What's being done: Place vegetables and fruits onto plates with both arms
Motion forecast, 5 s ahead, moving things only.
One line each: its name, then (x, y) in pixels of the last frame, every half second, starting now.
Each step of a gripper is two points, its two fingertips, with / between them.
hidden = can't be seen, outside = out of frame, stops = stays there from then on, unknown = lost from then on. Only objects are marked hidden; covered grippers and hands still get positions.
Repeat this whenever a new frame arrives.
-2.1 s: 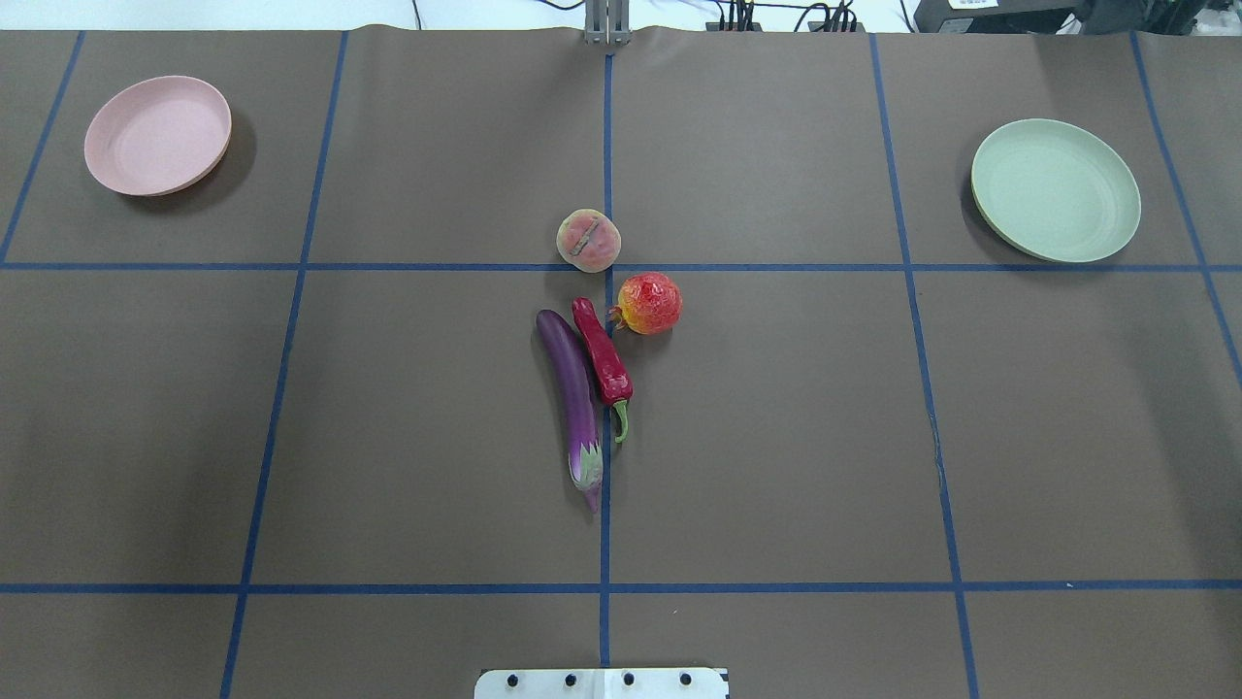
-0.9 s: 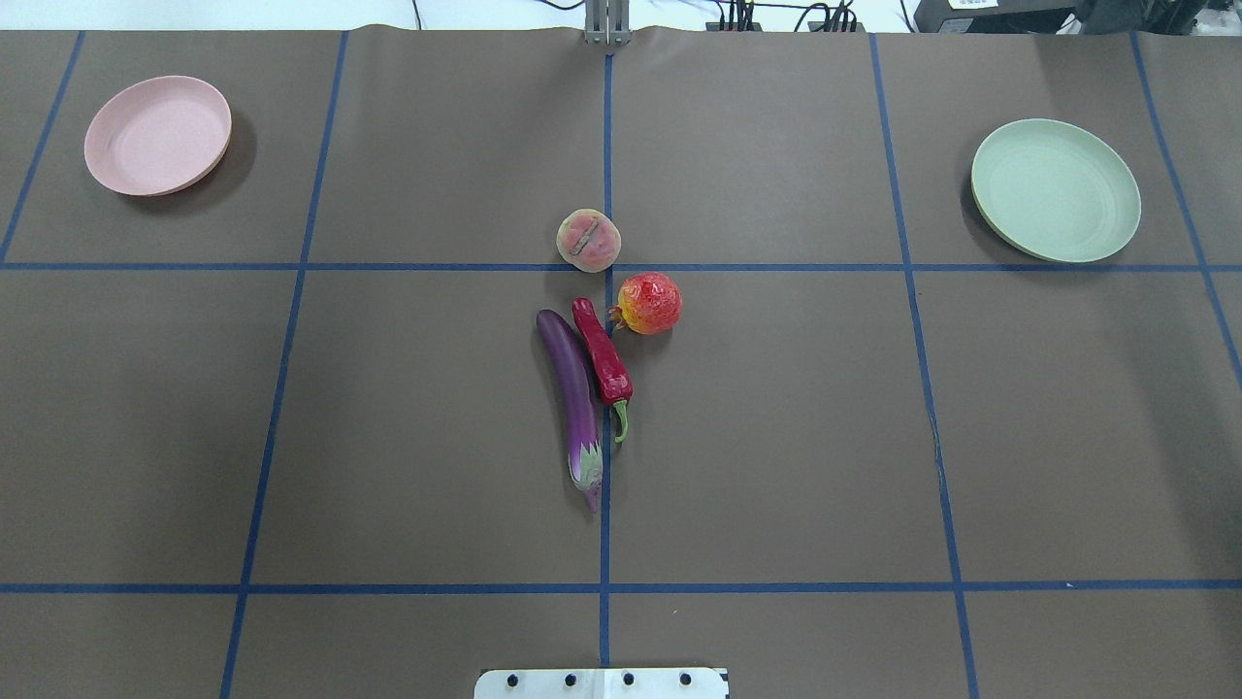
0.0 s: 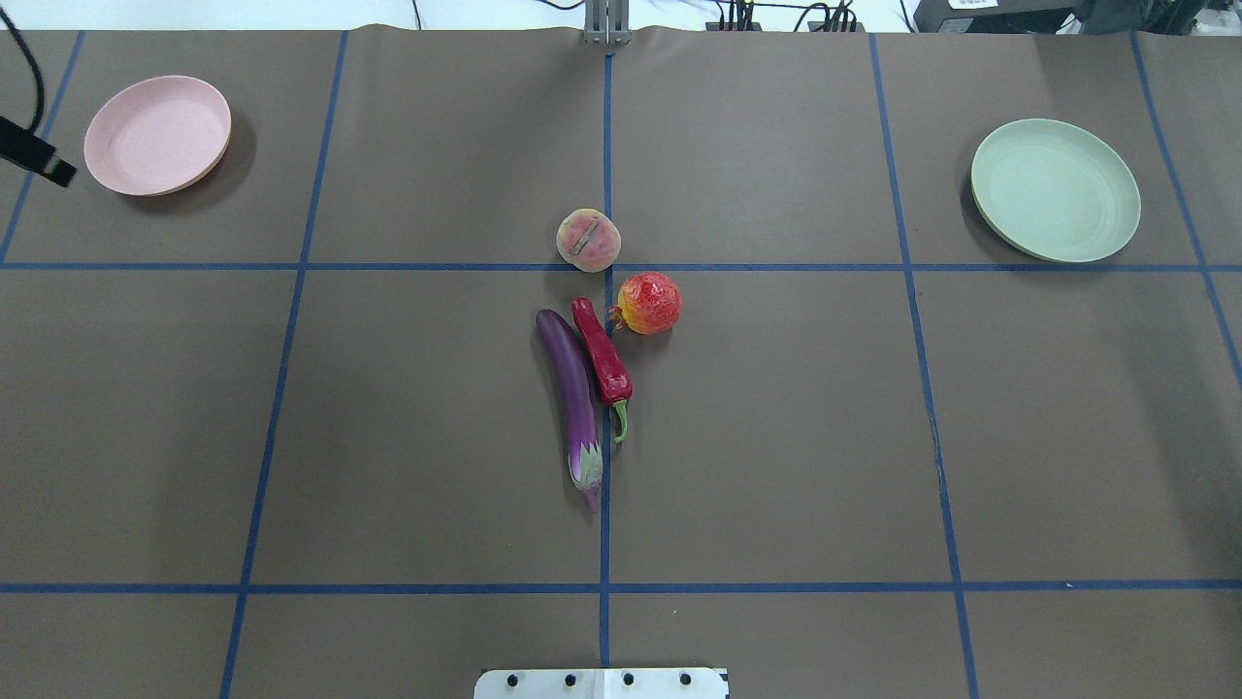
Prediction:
purple eggplant: (574, 402) (574, 402) (574, 402) (574, 402) (574, 402) (574, 402) (574, 402) (574, 402) (558, 375) (483, 318) (393, 259)
robot's left gripper: (2, 154)/(69, 184) (201, 214)/(276, 220) (367, 301)/(447, 298) (484, 375)/(562, 367) (522, 388)/(596, 383) (535, 412)/(602, 409) (550, 432)/(602, 431) (566, 450)/(602, 449) (558, 422)/(586, 418) (497, 361)/(525, 356) (389, 306)/(417, 304)
robot's right gripper: outside outside outside outside outside outside outside outside outside (1085, 135)/(1156, 152) (909, 155)/(987, 173)

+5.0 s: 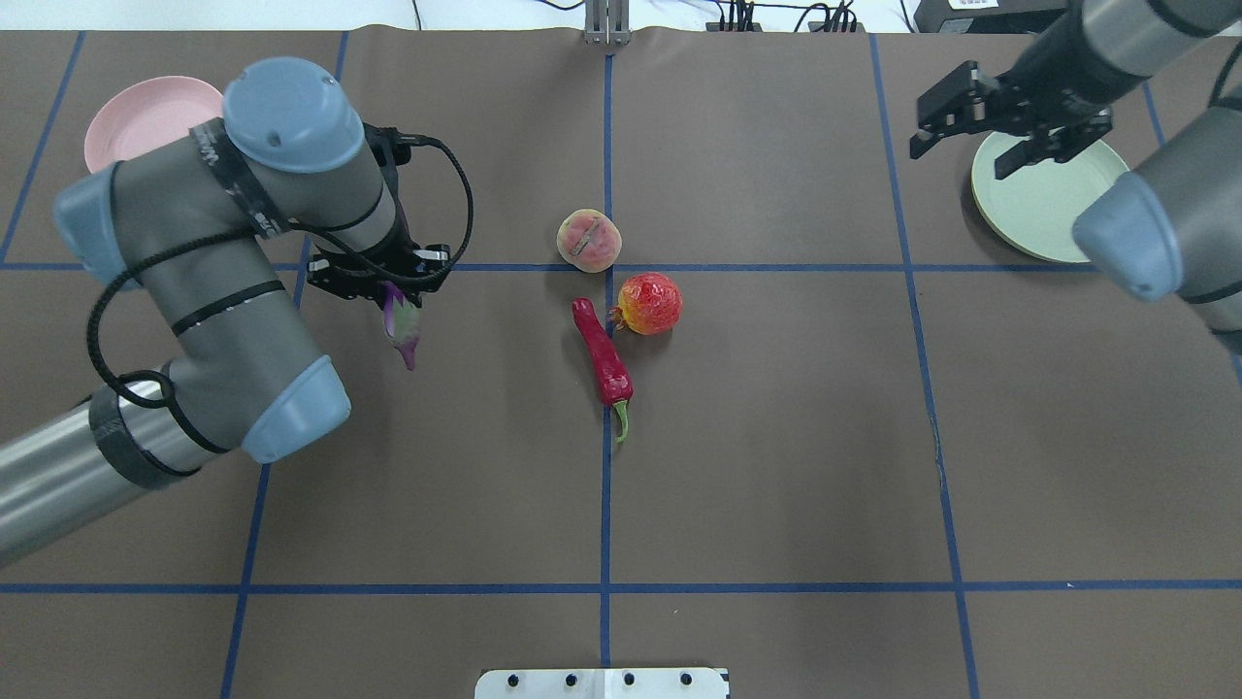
purple eggplant: (394, 260) (298, 197) (228, 154) (202, 142) (191, 138) (185, 135) (181, 133) (168, 129) (155, 126) (144, 124) (155, 127)
red pomegranate: (648, 303) (648, 303) (648, 303) (648, 303) (648, 303) (648, 303) (645, 302) (637, 300) (638, 267) (643, 226) (672, 186)
robot's left gripper: (390, 307)/(418, 304) (288, 249)/(317, 250) (213, 204)/(242, 208) (189, 192)/(218, 197) (173, 182)/(202, 187) (171, 181)/(201, 187) (170, 182)/(200, 187) (157, 184)/(186, 191) (126, 176)/(153, 184) (125, 163)/(152, 171) (121, 153)/(153, 167)
robot's right gripper: (911, 154)/(988, 172) (750, 201)/(828, 215) (660, 240)/(736, 251) (641, 264)/(715, 272) (627, 272)/(696, 280) (613, 278)/(681, 285) (617, 291)/(678, 297) (612, 289)/(668, 296) (601, 258)/(659, 270) (614, 209)/(673, 224) (638, 172)/(697, 189)

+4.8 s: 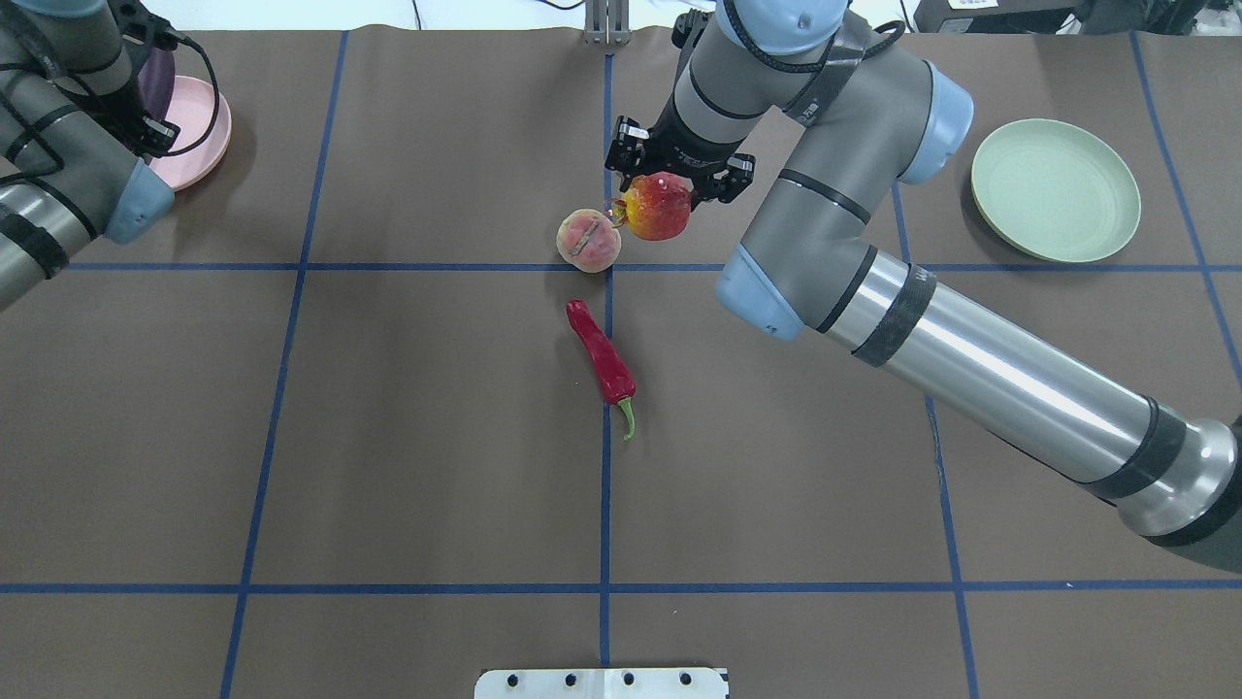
red pomegranate: (656, 206) (701, 149) (805, 87) (921, 57) (1004, 53) (1030, 100) (1045, 154) (1048, 174) (1027, 167) (1009, 167) (1013, 167)
robot's left gripper: (125, 157)/(150, 167) (106, 136)/(169, 165) (120, 115)/(190, 143) (170, 114)/(244, 126) (286, 194)/(367, 184) (375, 277)/(456, 259) (409, 313)/(490, 295) (413, 318)/(493, 300) (450, 366)/(529, 348) (523, 418)/(601, 396) (582, 403)/(653, 379)
robot's right gripper: (627, 187)/(686, 204) (673, 131)/(732, 149) (782, 66)/(842, 77) (885, 46)/(944, 48) (968, 49)/(1027, 37) (998, 99)/(1054, 82) (1008, 158)/(1061, 139) (1013, 177)/(1064, 157) (992, 170)/(1048, 150) (984, 166)/(1047, 147) (997, 143)/(1059, 129)

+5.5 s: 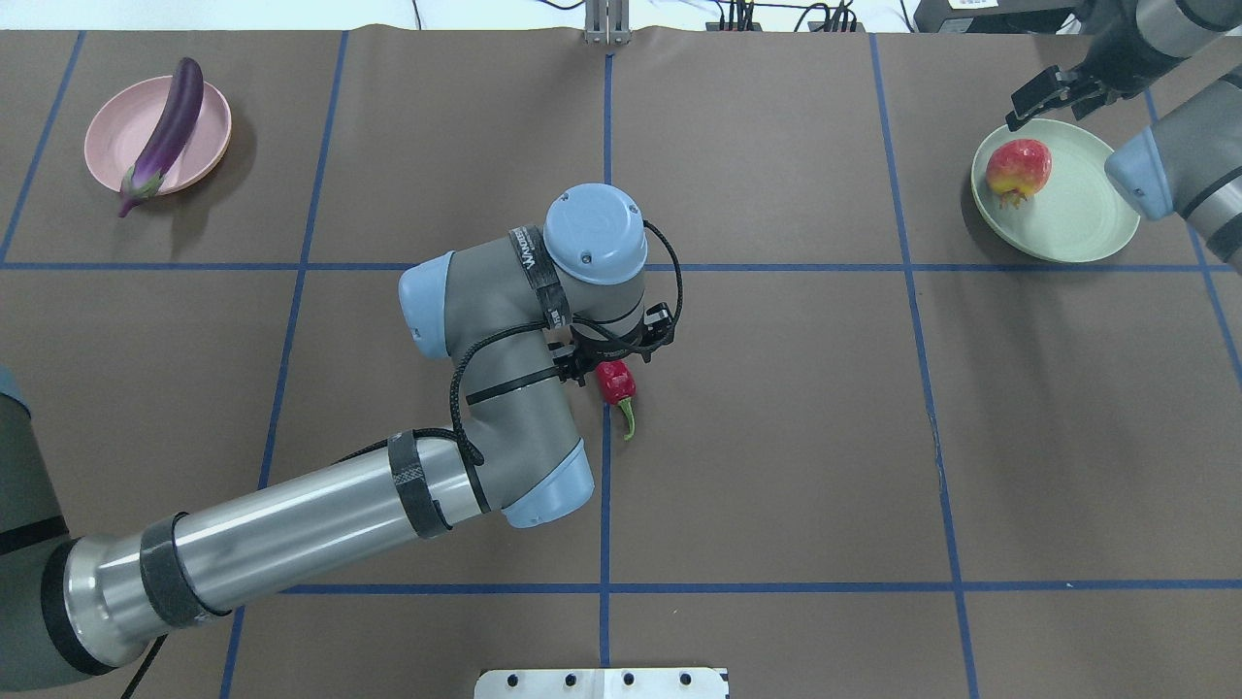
red chili pepper: (605, 361) (603, 346) (600, 330) (571, 304) (462, 243) (353, 182) (228, 134) (96, 100) (60, 85) stops
robot's left gripper: (583, 383)/(643, 362) (579, 369)/(629, 351) (590, 352)/(614, 343) (571, 299)/(591, 291) (516, 243)/(538, 238) (391, 168)/(416, 167) (205, 105)/(230, 110) (100, 77)/(126, 83) (68, 66)/(93, 73) stops
robot's right gripper: (1009, 126)/(1071, 116) (1014, 122)/(1075, 112) (1012, 120)/(1073, 110) (966, 103)/(1030, 105) (857, 118)/(924, 130) (755, 144)/(825, 160) (670, 165)/(740, 181) (595, 200)/(666, 208) (559, 222)/(629, 223) (551, 230)/(621, 225) (561, 235)/(628, 228)

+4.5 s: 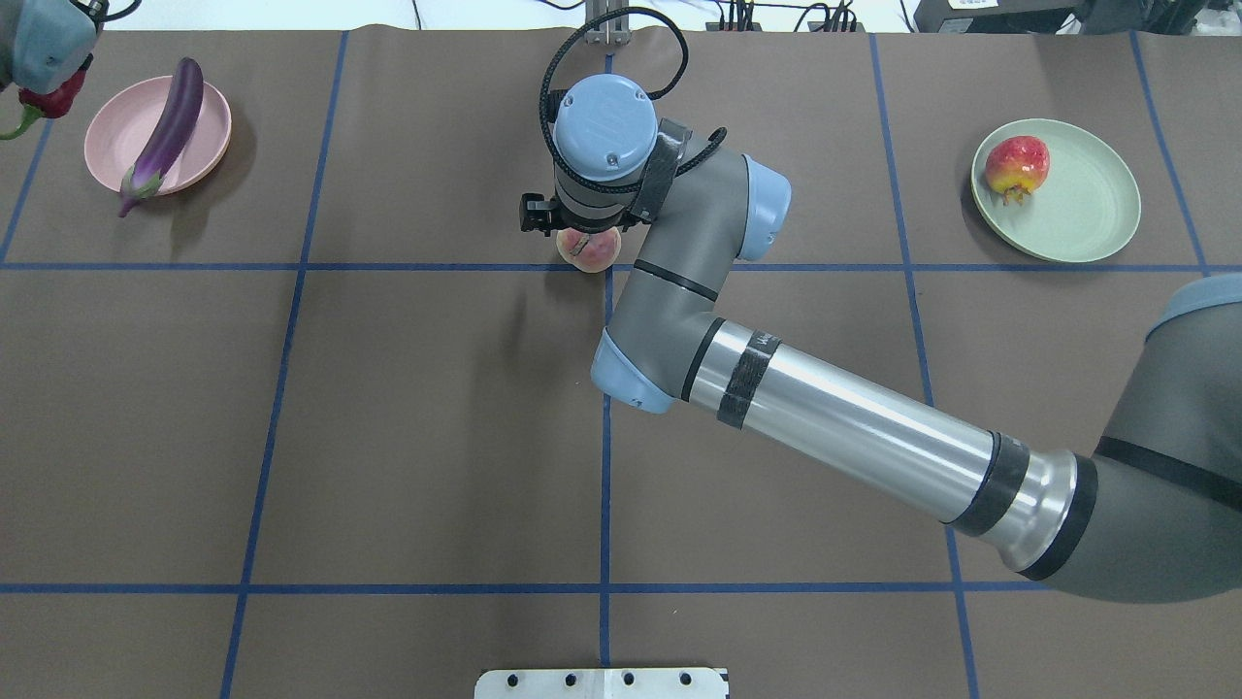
red chili pepper: (56, 83) (56, 83) (52, 82) (47, 81) (32, 78) hidden hidden hidden hidden (126, 136) (126, 136)
pale pink peach: (588, 241) (588, 241) (586, 241) (583, 241) (569, 221) (557, 186) (558, 157) (564, 132) (592, 102) (695, 63) (884, 35)
robot's left gripper: (64, 64)/(89, 71) (63, 65)/(88, 71) (58, 65)/(83, 71) (54, 62)/(80, 69) (37, 58)/(62, 65) (49, 83)/(73, 91) (96, 114)/(117, 124) (99, 121)/(119, 133) (92, 96)/(145, 125) (97, 58)/(170, 92) (117, 40)/(193, 73)
robot's right gripper: (551, 229)/(620, 225) (561, 235)/(628, 228) (552, 236)/(619, 228) (552, 244)/(614, 236) (535, 225)/(595, 221) (519, 186)/(583, 185) (523, 154)/(588, 157) (529, 127)/(596, 132) (553, 98)/(621, 105) (660, 59)/(727, 60) (854, 41)/(917, 26)

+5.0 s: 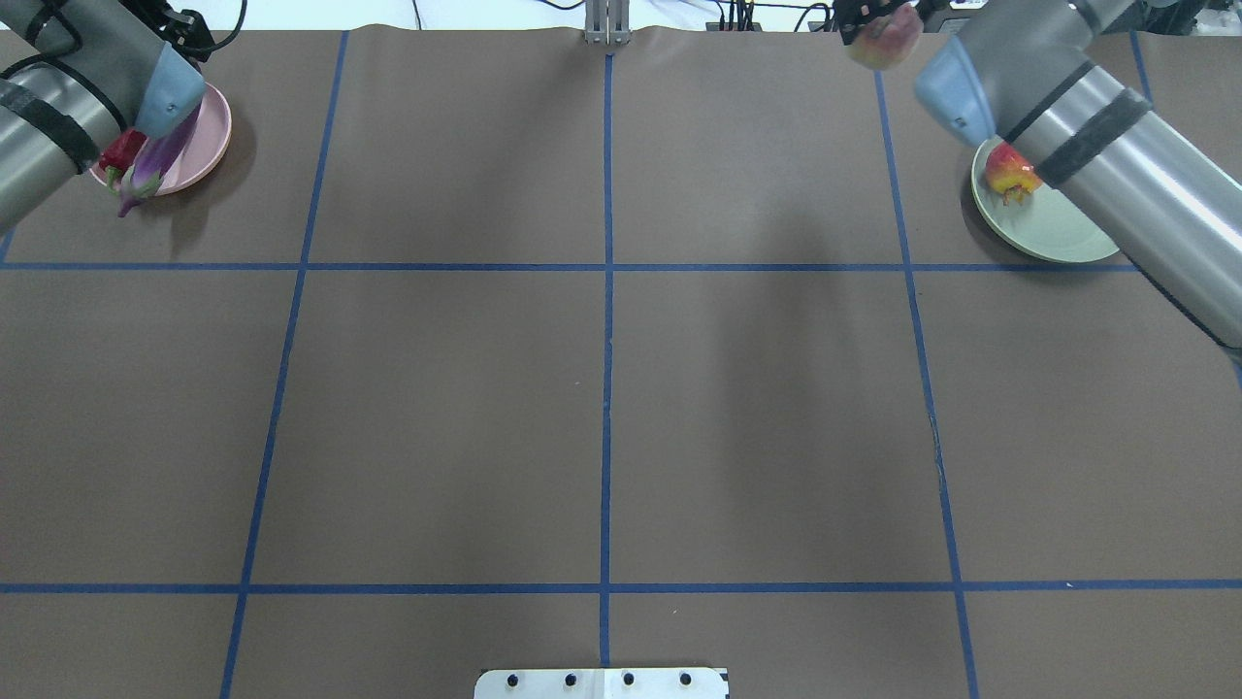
pale pink peach: (883, 35) (1014, 76) (1144, 118) (1132, 153) (1111, 187) (1100, 211) stops
robot's left gripper: (117, 41)/(193, 73) (122, 28)/(199, 61) (123, 24)/(201, 57) (124, 23)/(202, 55) (124, 23)/(202, 55) (123, 23)/(202, 55) (96, 11)/(174, 42) outside/(35, 44) outside outside outside
robot's right gripper: (852, 41)/(915, 26) (1045, 69)/(1102, 40) (1121, 135)/(1171, 104) (1096, 183)/(1143, 154) (1084, 199)/(1131, 169) (1089, 171)/(1143, 141) (1146, 104)/(1212, 80) outside outside outside outside

